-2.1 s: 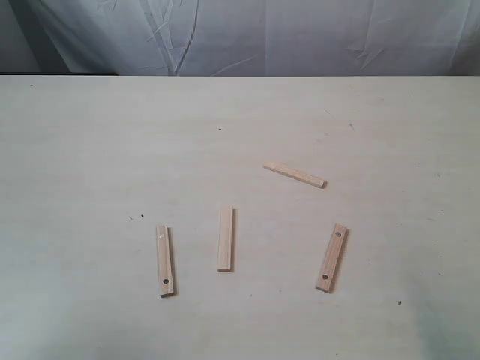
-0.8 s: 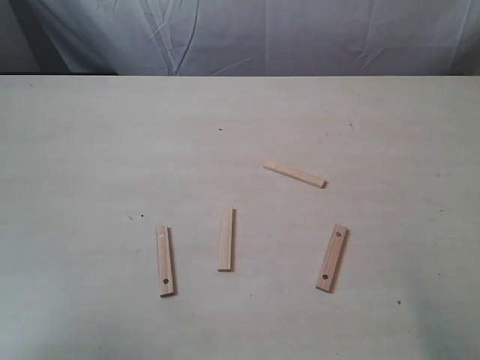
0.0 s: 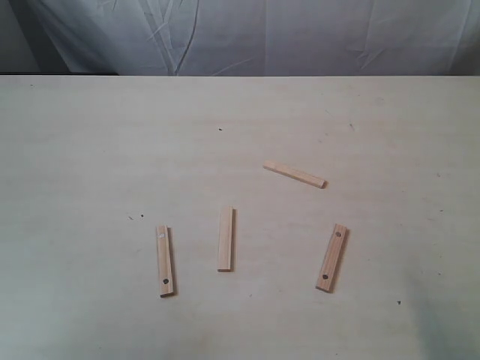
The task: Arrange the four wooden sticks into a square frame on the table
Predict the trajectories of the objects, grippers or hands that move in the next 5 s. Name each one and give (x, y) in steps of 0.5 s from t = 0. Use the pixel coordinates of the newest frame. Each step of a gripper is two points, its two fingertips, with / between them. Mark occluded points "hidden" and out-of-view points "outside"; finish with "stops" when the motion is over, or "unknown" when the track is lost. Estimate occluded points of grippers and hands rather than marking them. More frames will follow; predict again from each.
plain wooden stick: (226, 238) (226, 238) (226, 238) (226, 238) (226, 238) (232, 222) (249, 180) (262, 169) (263, 173) (265, 178) (265, 178)
robot's left gripper: outside outside (98, 197)/(99, 197) (218, 221)/(224, 222) (216, 235)/(244, 237) (215, 241)/(236, 243) (236, 200)/(249, 204) (260, 167)/(272, 173) (267, 166)/(278, 172) (261, 173)/(275, 180) (268, 175)/(289, 187)

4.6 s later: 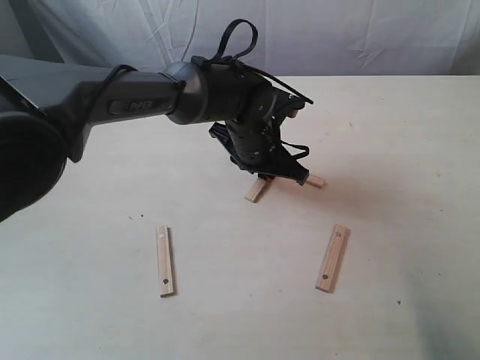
wooden stick with two dots: (331, 257) (331, 257) (331, 257) (334, 256) (327, 238) (311, 207) (302, 190) stops
robot's left gripper: (258, 173)/(275, 183) (298, 199)/(320, 213) (319, 242)/(357, 269) (334, 265)/(349, 275) (316, 182)/(331, 190) (296, 181)/(309, 187) (298, 193)/(311, 199) (289, 193)/(313, 205) (282, 169)/(292, 174) (210, 105)/(210, 105) (90, 133)/(90, 133)

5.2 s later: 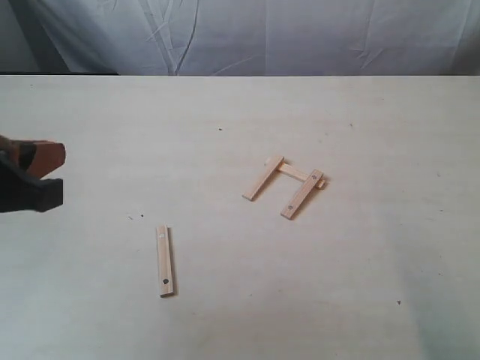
wooden stick with two dots: (164, 260) (164, 260) (164, 260) (164, 260) (164, 260) (168, 260) (193, 242) (249, 198) (272, 186) (273, 190) (273, 196)
robot's left gripper: (62, 154)/(63, 155) (4, 156)/(4, 157) stops
robot's right gripper: outside outside (353, 174)/(353, 174) (204, 228)/(204, 228) (145, 250)/(173, 238) (155, 264)/(183, 252) (173, 254)/(188, 247) (243, 188)/(254, 179) (267, 191)/(276, 182) (274, 198)/(283, 188) (272, 201)/(284, 187)

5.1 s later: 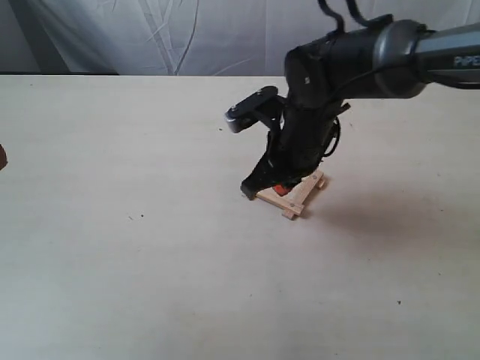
robot's left gripper: (1, 155)/(1, 155) (1, 155)/(1, 155) (1, 155)/(1, 155) (1, 155)/(1, 155) (1, 155)/(1, 155) (1, 155)/(1, 155) (1, 155)/(1, 155) outside outside outside outside
robot's right gripper: (278, 192)/(286, 186) (386, 180)/(386, 180) (475, 155)/(475, 155) outside outside outside stops

